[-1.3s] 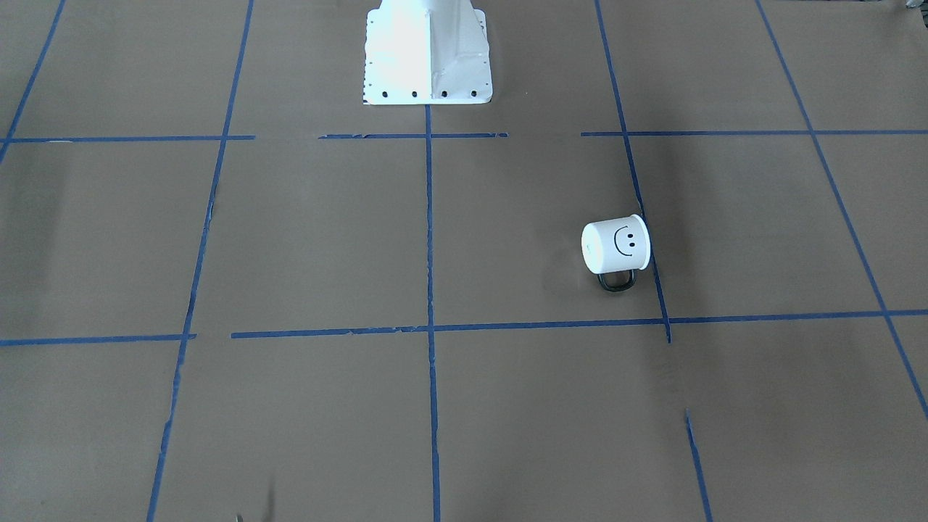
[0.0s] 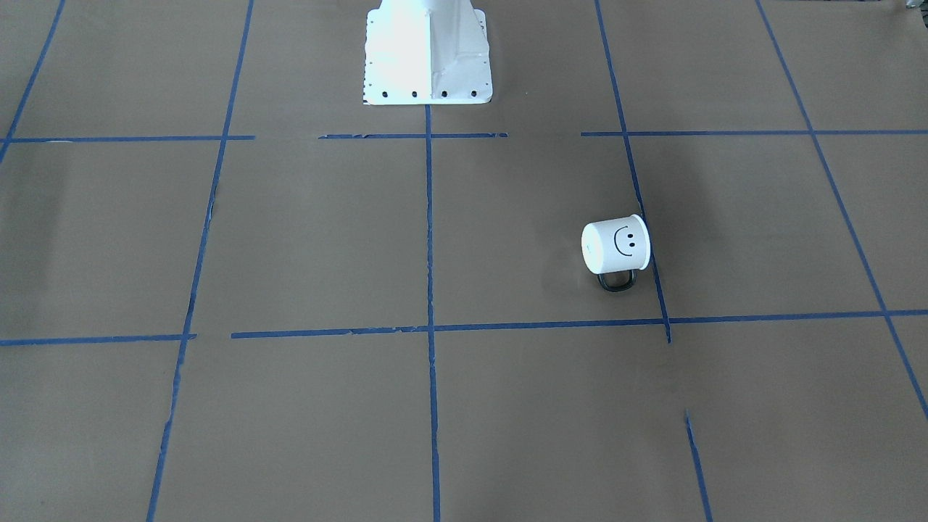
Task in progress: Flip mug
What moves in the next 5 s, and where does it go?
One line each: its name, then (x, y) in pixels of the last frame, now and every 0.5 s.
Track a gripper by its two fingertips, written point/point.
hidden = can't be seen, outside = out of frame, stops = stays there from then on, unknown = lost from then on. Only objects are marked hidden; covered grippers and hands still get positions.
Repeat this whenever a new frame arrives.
white smiley mug with black handle: (616, 248) (616, 248) (616, 248) (616, 248) (616, 248) (616, 248) (615, 247) (592, 225) (570, 204) (539, 209) (507, 220)
robot's left gripper: outside (874, 273)/(825, 257) (793, 264)/(762, 252) (750, 257)/(730, 245) (690, 251)/(675, 239) (647, 246)/(632, 233) (634, 246)/(620, 235) (614, 239)/(612, 237) (576, 203)/(575, 202) (545, 188)/(543, 187) (499, 206)/(496, 206)

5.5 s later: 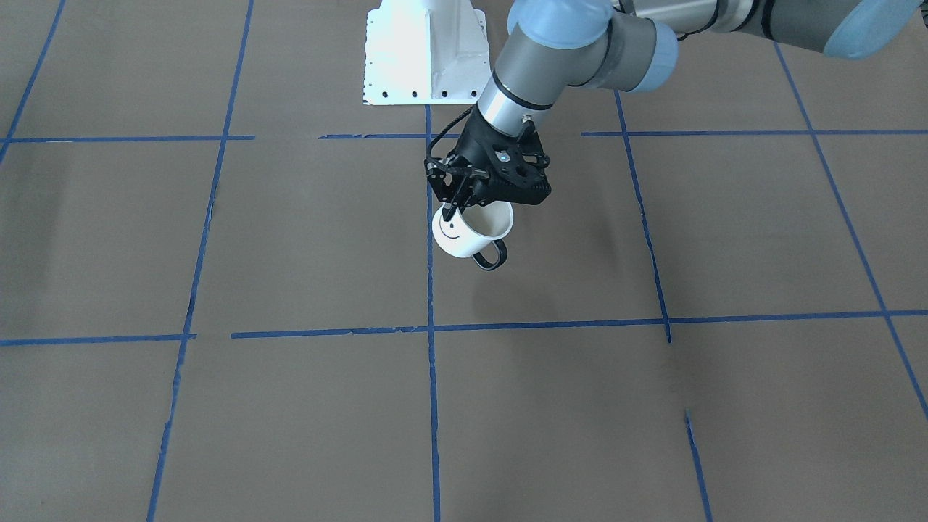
white smiley mug with black handle: (473, 232) (458, 229) (443, 226) (436, 223) (430, 220) stops
robot's left gripper: (450, 219)/(446, 219) (411, 230)/(407, 230) (415, 227)/(411, 227) (413, 219)/(409, 219) (412, 216)/(402, 216) (429, 208)/(377, 205) (485, 220)/(426, 212) (605, 249)/(541, 233) (789, 286)/(712, 263) outside/(875, 266) outside

